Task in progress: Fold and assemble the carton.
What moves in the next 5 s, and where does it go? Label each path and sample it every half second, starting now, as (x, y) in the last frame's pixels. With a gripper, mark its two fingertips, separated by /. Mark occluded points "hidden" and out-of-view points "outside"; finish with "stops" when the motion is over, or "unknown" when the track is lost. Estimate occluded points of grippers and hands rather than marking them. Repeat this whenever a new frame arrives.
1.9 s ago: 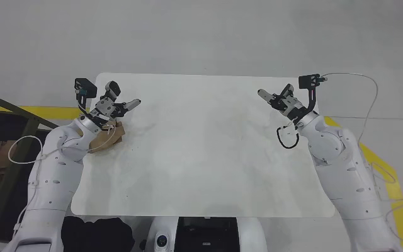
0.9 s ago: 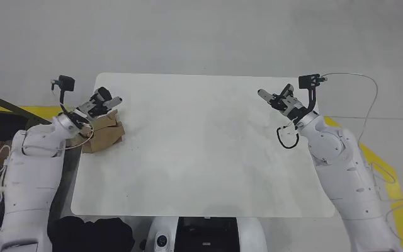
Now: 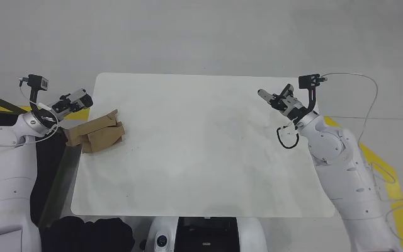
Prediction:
brown cardboard carton: (97, 132) (97, 132) (97, 132) (97, 132) (97, 132) (97, 132) (97, 132) (98, 133) (102, 126) (107, 114) (126, 106)
robot's left gripper: (90, 97)/(84, 91) (90, 97)/(84, 91) (71, 101)/(63, 91) (39, 105)/(30, 87) (32, 122)/(44, 105) (51, 130)/(68, 116) (62, 133)/(79, 120) (72, 128)/(77, 124) (71, 109)/(71, 109) (66, 93)/(66, 93) (96, 88)/(96, 88)

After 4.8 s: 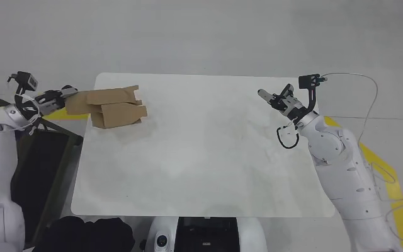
brown cardboard carton: (110, 107) (148, 105) (175, 106) (188, 114) (189, 116) (191, 120) (191, 129) (192, 134) (192, 132) (194, 122) (199, 101)
robot's left gripper: (78, 89)/(78, 89) (122, 82)/(122, 81) (151, 78)/(151, 78) (164, 87)/(164, 86) (164, 87)/(164, 86) (168, 92)/(168, 92) (171, 100)/(171, 100) (174, 103)/(174, 103) (174, 103)/(174, 103) (172, 101)/(169, 94) (161, 93)/(149, 74)
robot's right gripper: (257, 92)/(280, 87) (257, 92)/(280, 87) (257, 92)/(280, 87) (257, 92)/(280, 87) (257, 92)/(280, 87) (252, 95)/(272, 93) (231, 114)/(236, 118) (214, 129)/(216, 131) (207, 130)/(207, 131) (207, 130)/(207, 130) (217, 103)/(217, 103)

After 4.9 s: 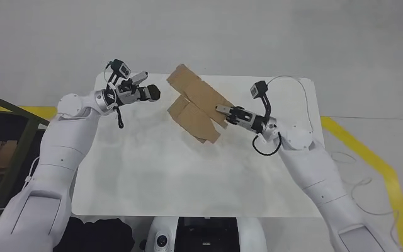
brown cardboard carton: (198, 105) (200, 92) (197, 88) (195, 85) (193, 83) (196, 109) (199, 135) (203, 137) (207, 123) (210, 110) (212, 101)
robot's left gripper: (160, 92)/(146, 73) (176, 102)/(170, 85) (189, 110)/(187, 96) (192, 102)/(191, 96) (186, 95)/(186, 95) (183, 116)/(183, 116) (187, 142)/(187, 142) (186, 150)/(187, 150) (186, 149)/(186, 149) (177, 124)/(174, 117) (177, 106)/(172, 89)
robot's right gripper: (216, 107)/(216, 107) (218, 96)/(218, 97) (213, 95)/(213, 95) (213, 94)/(213, 95) (230, 83)/(229, 93) (237, 102)/(241, 107) (231, 125)/(230, 123) (226, 134)/(223, 130) (218, 134)/(217, 134) (227, 113)/(227, 113) (233, 102)/(233, 102)

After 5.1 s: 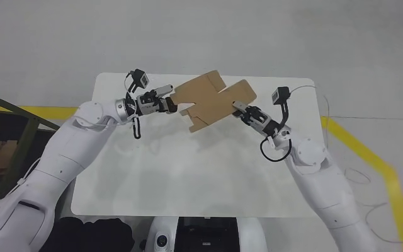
brown cardboard carton: (212, 100) (212, 100) (211, 100) (209, 100) (206, 106) (201, 119) (200, 128) (202, 130) (203, 131) stops
robot's left gripper: (177, 105)/(171, 87) (182, 104)/(178, 85) (185, 103)/(181, 84) (188, 94)/(187, 89) (185, 89)/(185, 89) (182, 103)/(182, 103) (183, 112)/(183, 112) (187, 114)/(187, 114) (189, 115)/(189, 115) (190, 115)/(190, 115) (187, 117)/(187, 111)
robot's right gripper: (233, 102)/(233, 102) (232, 104)/(232, 104) (230, 105)/(230, 105) (229, 105)/(229, 105) (237, 99)/(234, 108) (248, 119)/(246, 119) (238, 137)/(233, 134) (226, 140)/(221, 137) (219, 142)/(216, 141) stops

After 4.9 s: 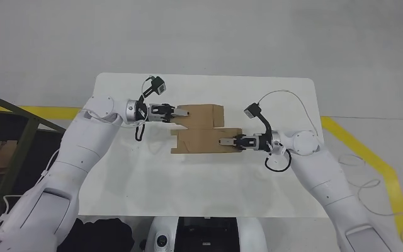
brown cardboard carton: (205, 130) (205, 128) (203, 130) (200, 132) (200, 132) (201, 131) (201, 131) (199, 132) (197, 134) stops
robot's left gripper: (189, 116)/(189, 113) (180, 118)/(177, 104) (180, 118)/(173, 104) (181, 116)/(179, 105) (184, 114)/(185, 109) (183, 117)/(185, 114) (183, 116)/(184, 115) (183, 114)/(183, 114) (184, 118)/(184, 117) (187, 122)/(187, 122) (186, 122)/(186, 122)
robot's right gripper: (219, 141)/(219, 141) (219, 139)/(219, 139) (216, 140)/(216, 140) (213, 143)/(213, 143) (213, 143)/(213, 143) (214, 142)/(214, 142) (214, 141)/(214, 141) (221, 132)/(227, 130) (229, 134)/(226, 126) (217, 136)/(210, 129) (214, 134)/(203, 131)

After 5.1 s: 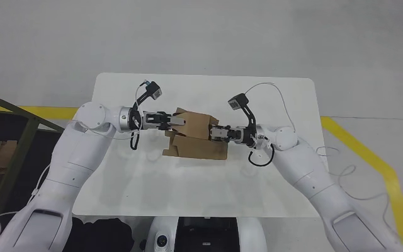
robot's left gripper: (186, 122)/(186, 122) (184, 122)/(184, 122) (185, 122)/(185, 122) (185, 123)/(185, 123) (186, 125)/(186, 125) (182, 125)/(180, 119) (183, 128)/(172, 119) (190, 131)/(182, 122) (189, 128)/(186, 123) (175, 121)/(165, 112) (176, 116)/(169, 105)
robot's right gripper: (213, 133)/(201, 132) (212, 127)/(200, 129) (209, 129)/(200, 131) (202, 129)/(198, 129) (199, 129)/(199, 129) (198, 129)/(198, 129) (197, 128)/(197, 128) (193, 129)/(193, 130) (191, 131)/(191, 131) (194, 130)/(194, 130) (189, 138)/(189, 138)

